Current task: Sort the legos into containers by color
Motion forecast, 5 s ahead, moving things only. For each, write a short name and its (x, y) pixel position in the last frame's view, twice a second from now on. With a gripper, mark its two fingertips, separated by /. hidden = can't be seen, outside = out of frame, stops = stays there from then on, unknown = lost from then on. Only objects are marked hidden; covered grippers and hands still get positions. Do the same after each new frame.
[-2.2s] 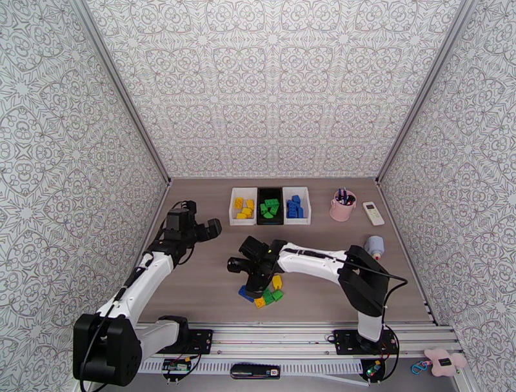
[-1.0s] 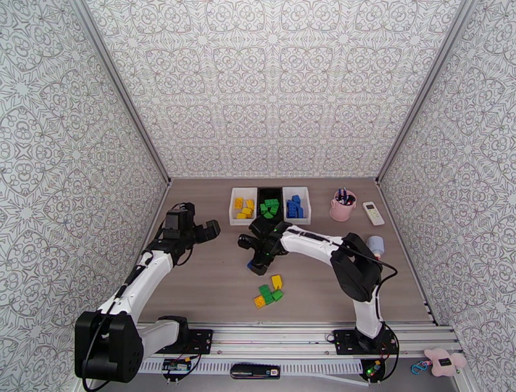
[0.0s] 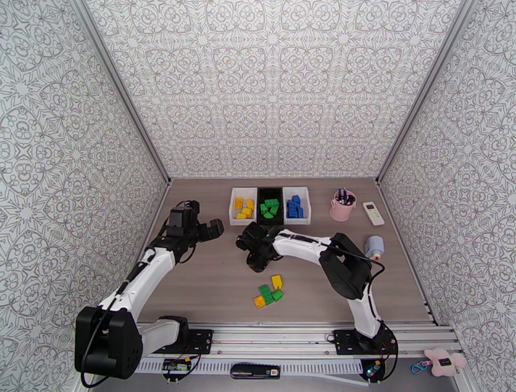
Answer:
square yellow lego brick: (260, 302) (260, 302) (260, 302) (260, 302) (260, 302) (260, 302) (259, 302) (259, 302) (257, 294) (250, 254) (241, 210)
left gripper: (193, 211)/(218, 223) (208, 217)/(233, 234) (224, 223)/(247, 244) (239, 228)/(261, 254) (243, 244)/(263, 272) (248, 266)/(264, 296) (252, 283)/(264, 310) (254, 292)/(261, 308) (253, 288)/(260, 300) (245, 250)/(253, 259) (236, 208)/(246, 214)
right gripper: (256, 269)/(262, 261) (268, 244)/(277, 237) (281, 218)/(291, 214) (294, 192)/(306, 190) (291, 198)/(314, 195) (294, 214)/(319, 209) (298, 225)/(322, 219) (299, 226)/(323, 220) (298, 227)/(323, 220) (290, 234)/(315, 226) (281, 243)/(305, 233)

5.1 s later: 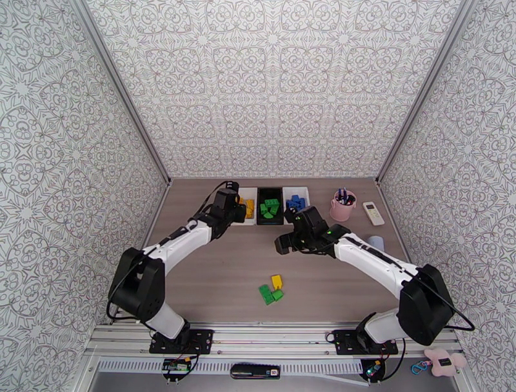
rounded yellow lego brick: (277, 282) (277, 282) (277, 282) (277, 282) (278, 282) (278, 280) (277, 276) hidden hidden hidden (244, 204)
left gripper: (234, 199)/(244, 205) (232, 191)/(248, 195) (225, 191)/(248, 198) (220, 197)/(245, 208) (217, 204)/(243, 217) (215, 207)/(241, 221) (213, 215)/(239, 231) (215, 227)/(241, 248) (223, 235)/(247, 261) (231, 244)/(252, 274) (243, 256)/(261, 290)
right gripper: (279, 244)/(303, 235) (277, 243)/(301, 233) (274, 257)/(297, 245) (270, 273)/(292, 261) (270, 280)/(287, 272) (272, 280)/(284, 274) (265, 255)/(277, 250) (256, 221)/(268, 216) (252, 214)/(268, 209) (249, 207)/(268, 202) (261, 207)/(284, 202)

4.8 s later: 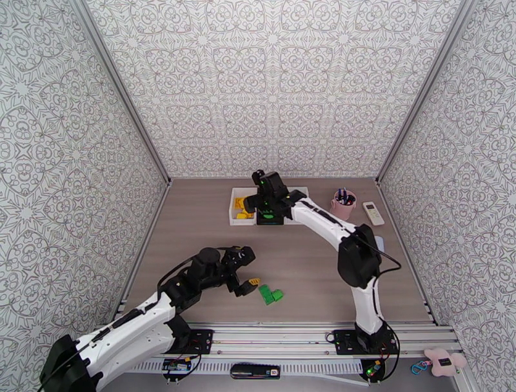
long green lego brick: (266, 294) (266, 294) (266, 294) (266, 294) (267, 294) (263, 273) (268, 221) (272, 201) (272, 204) (272, 209) (272, 214)
left gripper: (235, 249)/(256, 281) (250, 267)/(265, 300) (257, 276)/(270, 308) (261, 278)/(272, 305) (264, 287)/(271, 300) (260, 267)/(268, 278) (264, 216)/(273, 226) (267, 198)/(277, 204) (261, 195)/(281, 206) (249, 198)/(270, 208) (236, 200)/(259, 210)
right gripper: (247, 202)/(268, 198) (273, 216)/(297, 211) (282, 229)/(306, 223) (285, 234)/(309, 227) (287, 235)/(311, 228) (289, 236)/(314, 230) (293, 239)/(318, 234) (299, 243)/(324, 238) (301, 247)/(326, 241) (287, 274)/(308, 261) (274, 300)/(290, 280)

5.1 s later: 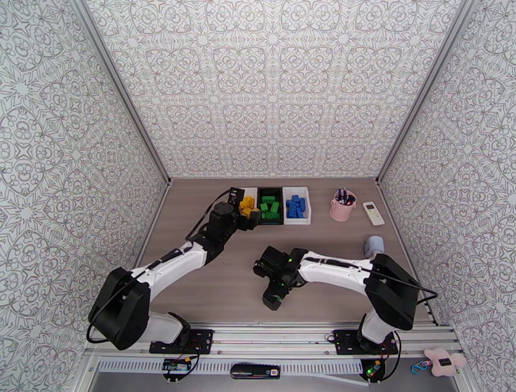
small green lego brick: (277, 295) (278, 295) (279, 294) hidden hidden hidden (270, 210) stops
left gripper: (234, 201)/(257, 211) (230, 206)/(254, 217) (230, 212)/(256, 223) (230, 226)/(259, 239) (234, 233)/(263, 250) (235, 234)/(264, 252) (224, 232)/(255, 247) (201, 228)/(234, 237) (188, 229)/(219, 234) (183, 230)/(214, 234) (178, 229)/(209, 230)
right gripper: (271, 306)/(286, 284) (273, 302)/(283, 288) (278, 296)/(284, 285) (281, 273)/(289, 264) (277, 227)/(288, 223) (268, 206)/(282, 202) (270, 208)/(292, 204) (298, 218)/(324, 216) (333, 225)/(361, 225) (338, 225)/(367, 226) (336, 224)/(365, 225)

